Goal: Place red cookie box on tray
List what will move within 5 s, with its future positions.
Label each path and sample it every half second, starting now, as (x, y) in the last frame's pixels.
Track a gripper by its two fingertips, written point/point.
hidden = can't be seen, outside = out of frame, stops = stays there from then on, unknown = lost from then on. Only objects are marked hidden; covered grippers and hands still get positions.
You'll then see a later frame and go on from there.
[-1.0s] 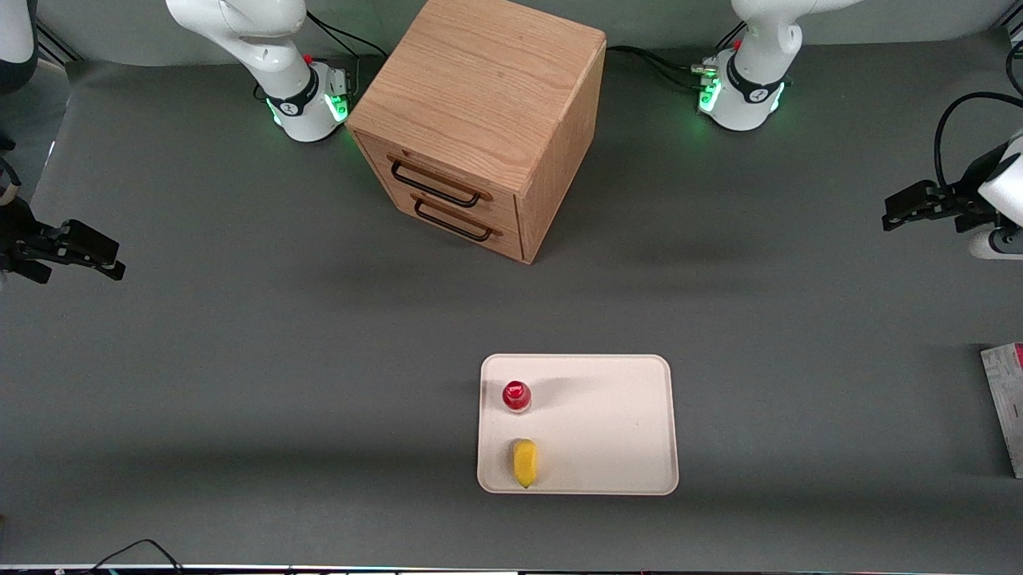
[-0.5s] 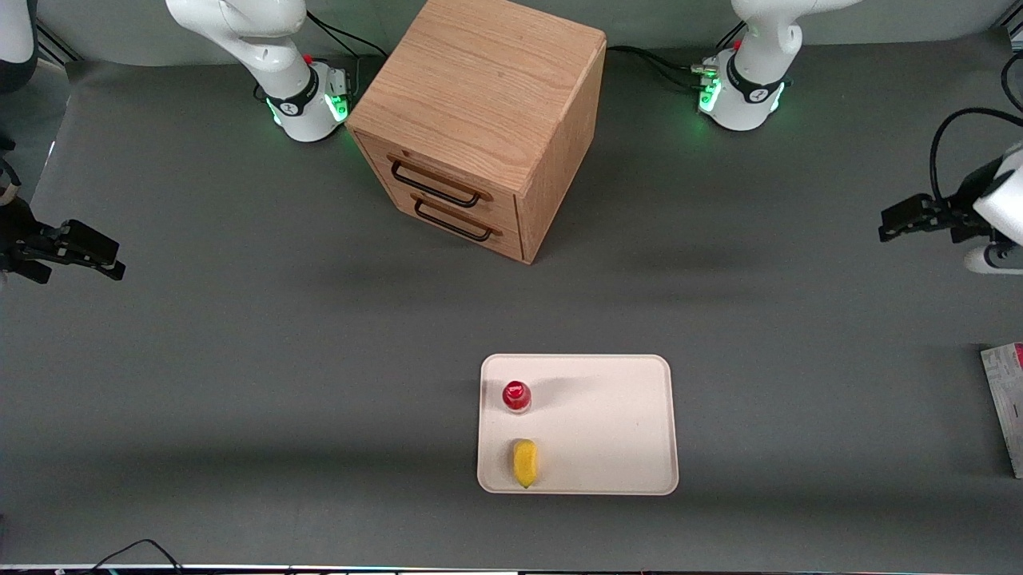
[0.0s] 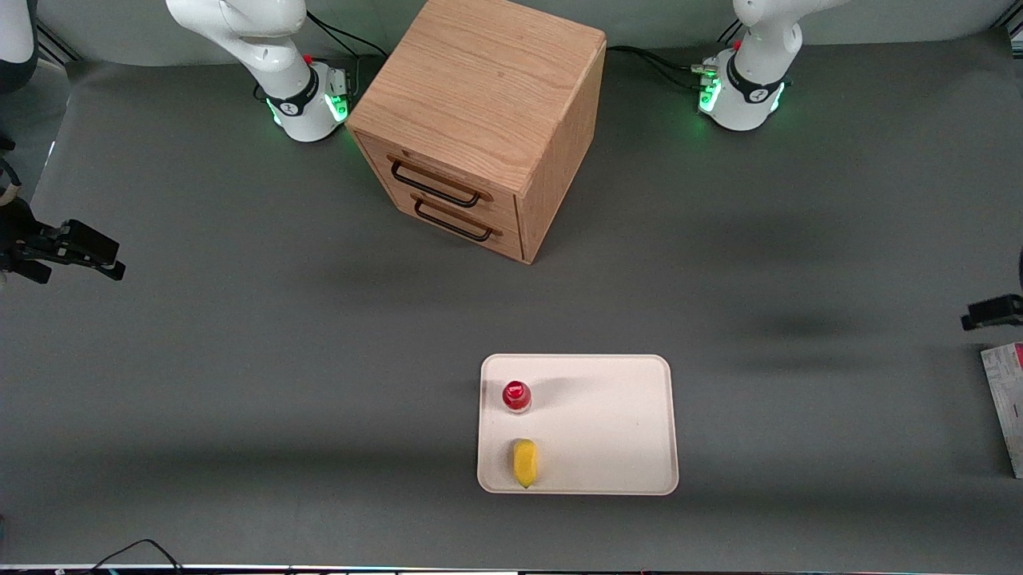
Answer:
red and white cookie box: (1013, 410) (1013, 410) (1013, 410) (1009, 409) (972, 414) (905, 415) (804, 414) (671, 431) (645, 437) stops
gripper: (964, 323)/outside outside (998, 385)/outside (1007, 390)/outside (1021, 400)/outside (974, 401)/(979, 400) (784, 386)/(790, 385) (663, 409)/(668, 408) (635, 417)/(640, 417) (640, 424)/(650, 425) (659, 429)/(707, 425)

